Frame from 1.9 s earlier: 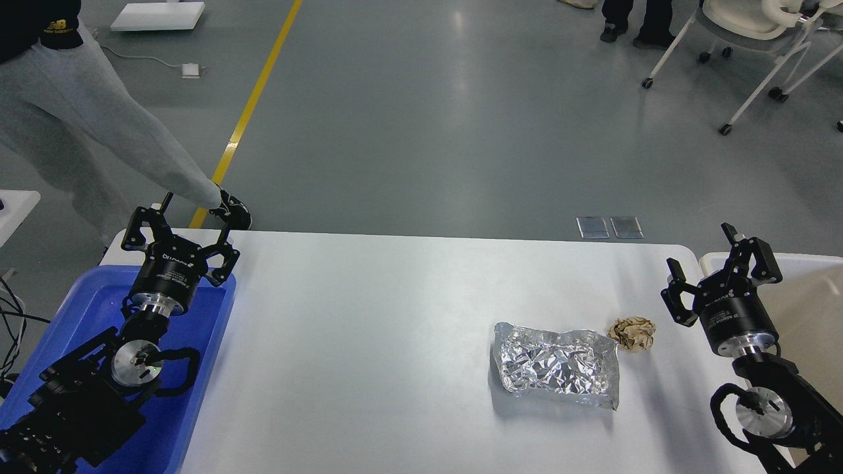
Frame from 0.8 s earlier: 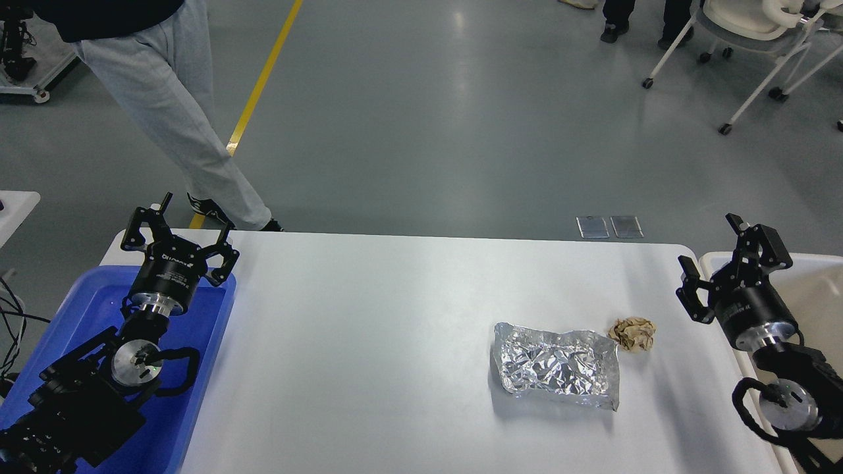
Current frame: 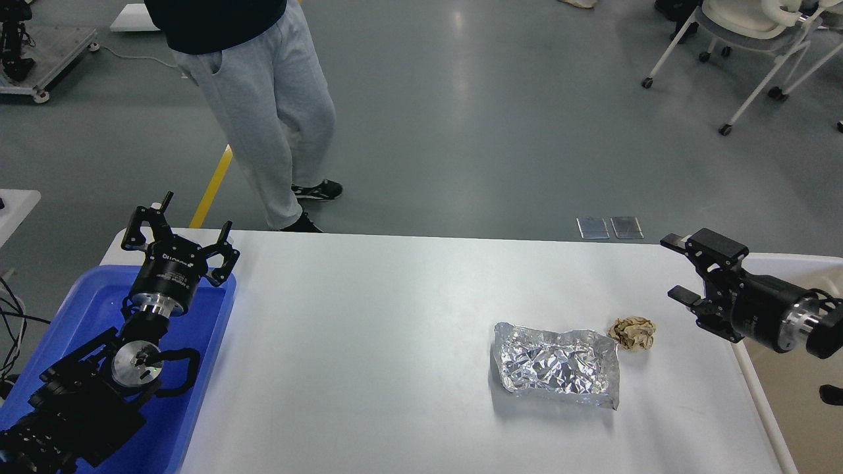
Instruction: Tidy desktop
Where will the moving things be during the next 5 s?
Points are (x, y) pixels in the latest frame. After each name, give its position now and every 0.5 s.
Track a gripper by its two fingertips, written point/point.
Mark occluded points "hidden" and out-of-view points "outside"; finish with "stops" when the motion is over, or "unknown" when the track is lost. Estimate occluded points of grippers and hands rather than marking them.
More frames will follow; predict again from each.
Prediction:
crumpled aluminum foil tray: (556, 363) (556, 363) (556, 363) (556, 363) (550, 365) (549, 361) (571, 340) (599, 306) (640, 251) (674, 235) (731, 234)
robot's right gripper: (671, 228)/(674, 275) (617, 317)/(650, 343) (601, 364)/(642, 376) (578, 359)/(618, 367) (586, 364)/(587, 364) (593, 360)/(593, 360) (605, 352)/(605, 352) (643, 301)/(643, 301) (693, 242)/(693, 242) (725, 223)/(725, 223) (791, 235)/(791, 235)

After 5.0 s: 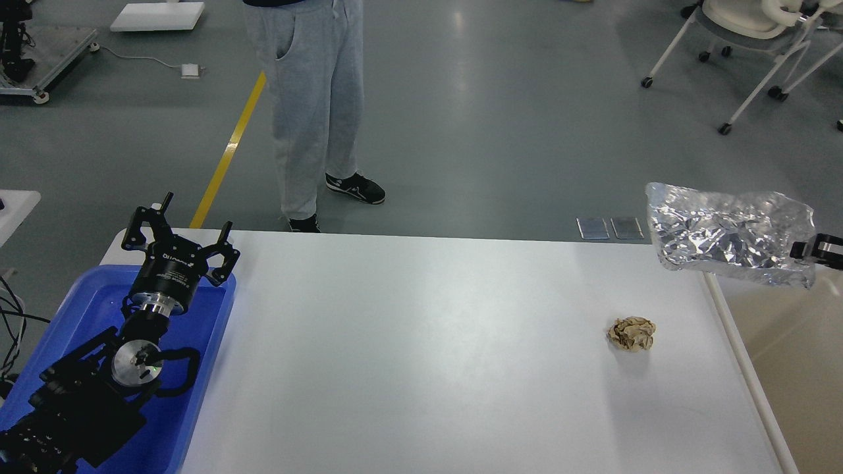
crumpled aluminum foil tray: (731, 234) hidden hidden (836, 316) (831, 333) (801, 375) hidden hidden hidden hidden hidden
robot's right gripper: (789, 234)/(789, 234) outside outside outside outside outside outside outside outside outside/(816, 195) (792, 170)/(737, 213)

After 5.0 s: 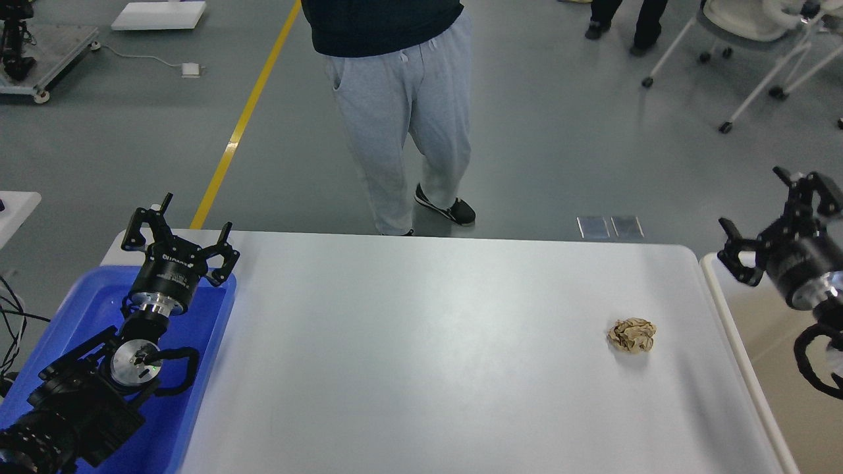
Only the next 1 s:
robot's right gripper: (792, 171)/(737, 214) (773, 231)/(717, 262) (739, 243)/(683, 271)

